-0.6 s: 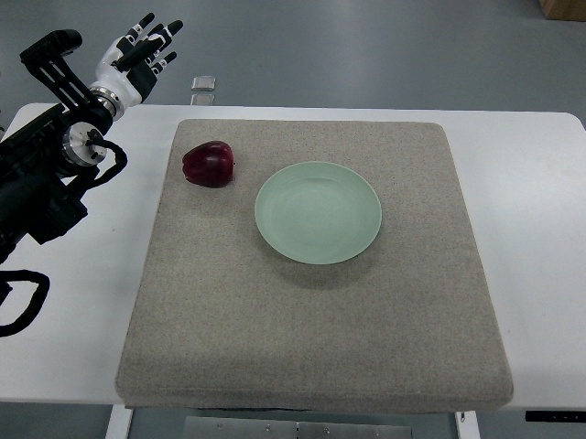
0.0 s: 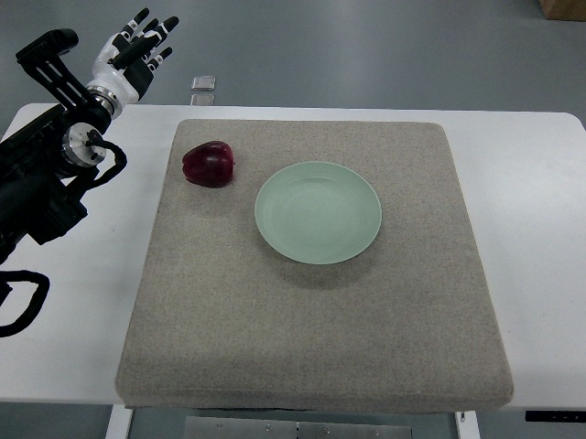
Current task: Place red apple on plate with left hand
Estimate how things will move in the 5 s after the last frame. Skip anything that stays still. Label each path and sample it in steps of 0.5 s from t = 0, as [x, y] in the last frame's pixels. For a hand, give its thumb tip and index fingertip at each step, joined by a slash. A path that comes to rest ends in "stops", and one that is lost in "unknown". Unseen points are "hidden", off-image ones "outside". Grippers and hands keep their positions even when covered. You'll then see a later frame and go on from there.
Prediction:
black and white robot hand: [177, 19]/[147, 10] [179, 23]/[150, 12] [182, 26]/[152, 15] [218, 63]/[193, 30] [242, 111]/[235, 52] [240, 140]/[252, 75] [227, 158]/[247, 98] [214, 177]/[243, 120] [212, 183]/[239, 134] [213, 185]/[236, 145] [223, 186]/[242, 150]

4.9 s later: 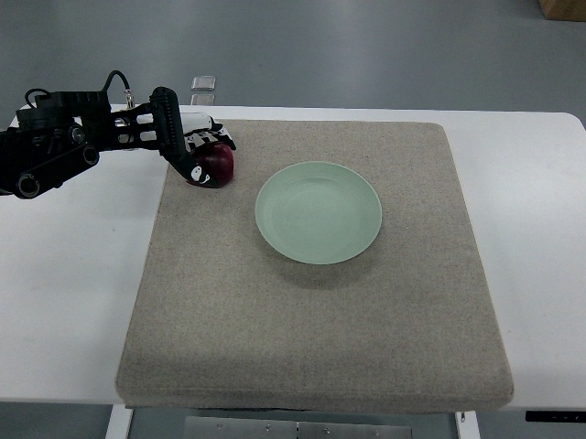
red apple: [210, 165] [249, 172] [288, 179] [306, 191] [306, 197] [306, 199] [308, 202] stops
black and white robot hand: [218, 185]/[235, 149] [254, 193]/[277, 157] [289, 201]/[319, 164] [305, 214]/[336, 177] [305, 220]/[337, 184] [300, 218]/[332, 178] [287, 212]/[321, 162] [274, 205]/[310, 145] [251, 147]/[258, 102] [227, 89]/[205, 58] [209, 52]/[180, 36]

